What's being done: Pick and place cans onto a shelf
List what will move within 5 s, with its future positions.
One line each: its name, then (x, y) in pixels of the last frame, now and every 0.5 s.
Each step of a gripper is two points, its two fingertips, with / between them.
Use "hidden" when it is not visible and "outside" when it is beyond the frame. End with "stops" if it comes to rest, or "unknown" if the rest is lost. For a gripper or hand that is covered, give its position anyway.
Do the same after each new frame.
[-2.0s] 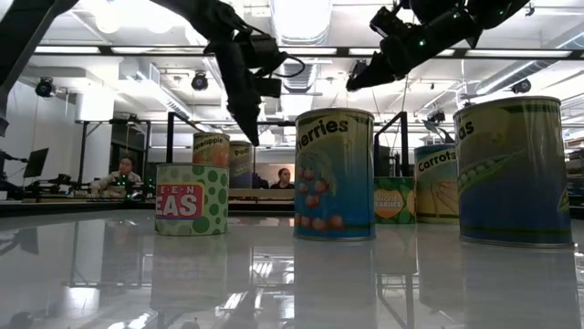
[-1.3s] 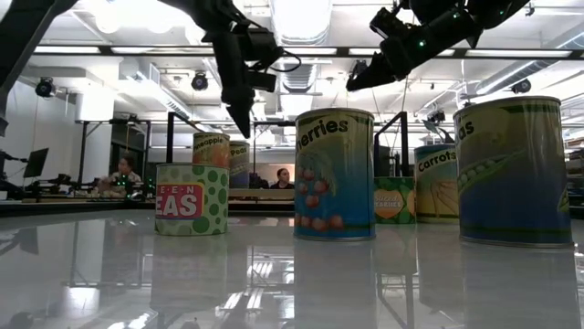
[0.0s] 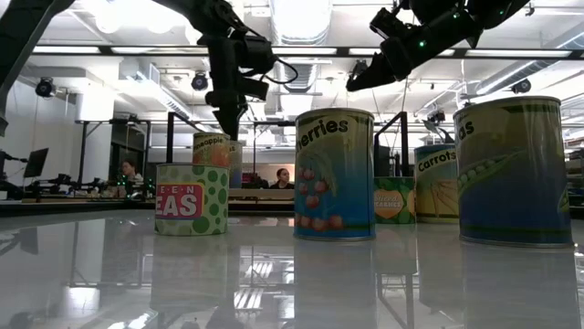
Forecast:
carrots can: (442, 184) (442, 184) (442, 184) (442, 184) (442, 184) (442, 184) (442, 184) (442, 184) (442, 184) (443, 174) (448, 125)
robot's left gripper: (234, 144)/(234, 144) (227, 140)/(227, 140) (227, 140)/(227, 140) (222, 141)/(222, 141) (220, 141)/(220, 141) (231, 121)/(231, 121) (250, 73)/(250, 73) (234, 25)/(234, 25) (230, 27)/(230, 27) (232, 36)/(232, 36) (232, 44)/(232, 44)
robot's right gripper: (346, 88)/(346, 88) (346, 88)/(346, 88) (346, 88)/(346, 88) (347, 89)/(347, 89) (347, 89)/(347, 89) (347, 71)/(347, 71) (360, 41)/(360, 41) (455, 106)/(456, 107) (447, 143)/(460, 149) (441, 167)/(457, 167) (476, 139)/(484, 141)

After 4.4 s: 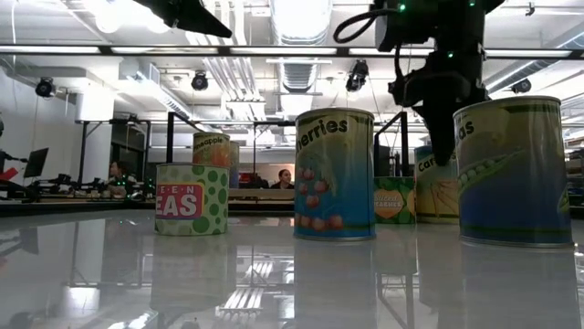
carrots can: (442, 184) (447, 134) (422, 86) (327, 99) (298, 142) (297, 157) (297, 160) stops
robot's left gripper: (231, 35)/(231, 35) (234, 42)/(234, 42) (229, 47)/(229, 47) (244, 17)/(244, 17) (209, 22)/(209, 22) (195, 9)/(195, 9) stops
robot's right gripper: (443, 167)/(460, 167) (456, 158)/(467, 161) (420, 50)/(426, 72) (318, 87)/(320, 94) (305, 134)/(305, 136) (299, 142)/(303, 144) (296, 129)/(300, 132) (296, 127)/(297, 128) (297, 146)/(297, 146) stops

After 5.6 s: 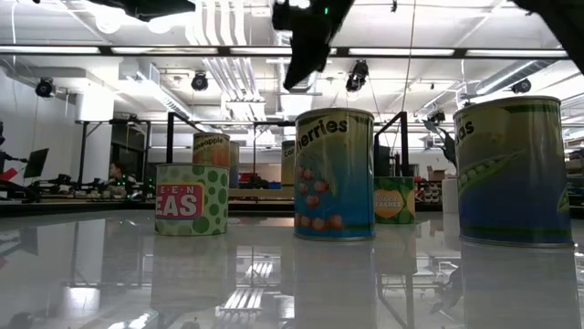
blue cherries can: (334, 175) (334, 175) (334, 175) (334, 175) (331, 175) (322, 175) (316, 158) (307, 118) (307, 138) (306, 156) (306, 159)
robot's right gripper: (284, 89)/(284, 89) (274, 90)/(274, 91) (343, 106)/(343, 106) (339, 91)/(337, 98) (329, 120)/(332, 130) (322, 139)/(323, 140) (306, 120)/(306, 120) (301, 79)/(301, 79) (302, 111)/(302, 111) (306, 134)/(306, 135) (307, 139)/(308, 139)

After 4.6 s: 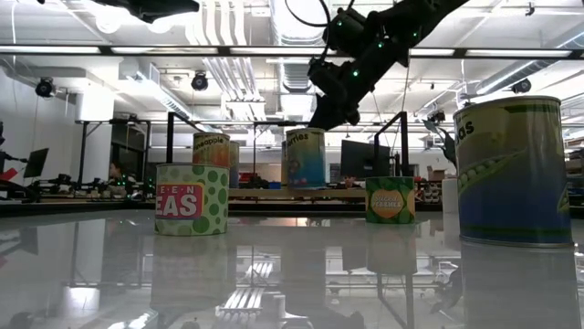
robot's left gripper: (200, 8)/(200, 8) (200, 10)/(200, 10) (200, 10)/(200, 10) (213, 20)/(213, 20) (254, 59)/(254, 59) (261, 77)/(261, 77) (287, 102)/(287, 102) (298, 128)/(298, 128) stops
robot's right gripper: (306, 137)/(306, 137) (307, 139)/(308, 140) (308, 116)/(313, 119) (320, 117)/(320, 117) (307, 126)/(307, 126) (317, 107)/(317, 107) (321, 113)/(321, 113) (325, 117)/(325, 118) (324, 133)/(324, 133) (321, 137)/(321, 137) (324, 141)/(324, 141)

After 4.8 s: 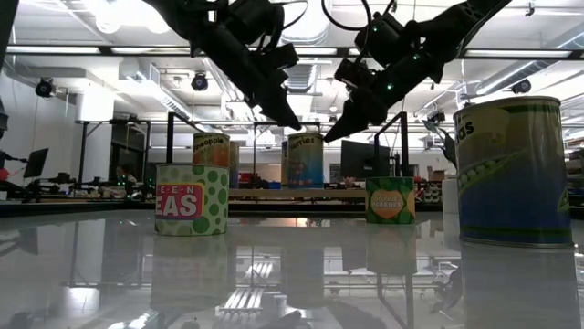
blue cherries can: (306, 161) (306, 161) (302, 161) (297, 161) (283, 160) (284, 160) (290, 160) (297, 160) stops
robot's left gripper: (299, 127)/(299, 127) (299, 121)/(299, 121) (296, 134)/(296, 134) (294, 127)/(294, 127) (270, 133)/(270, 133) (267, 118)/(267, 118) (259, 146)/(259, 146) (278, 141)/(278, 141) (274, 146)/(274, 146) (274, 146)/(274, 146) (265, 134)/(265, 134)

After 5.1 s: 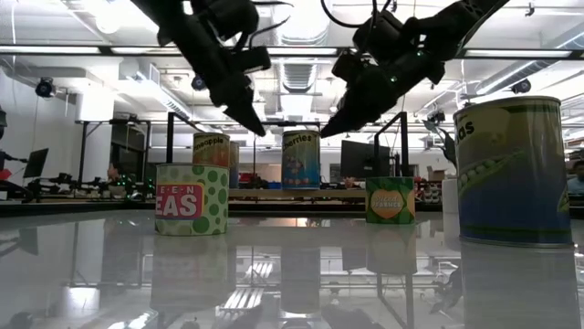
short green sliced peaches can: (391, 200) (391, 200) (391, 200) (391, 200) (391, 200) (390, 200) (389, 200) (384, 194) (363, 162) (350, 141) (356, 155)
robot's left gripper: (263, 135)/(263, 135) (268, 134)/(268, 134) (269, 132)/(269, 132) (256, 27)/(256, 27) outside (232, 3)/(232, 3) (231, 7)/(231, 7) stops
robot's right gripper: (319, 135)/(318, 135) (318, 148)/(318, 148) (322, 139)/(322, 139) (331, 72)/(331, 72) (404, 119)/(404, 119) (410, 167)/(414, 168) (400, 184)/(417, 185) (378, 190)/(396, 190) (368, 177)/(384, 180) (344, 122)/(347, 125) (359, 148)/(356, 148)

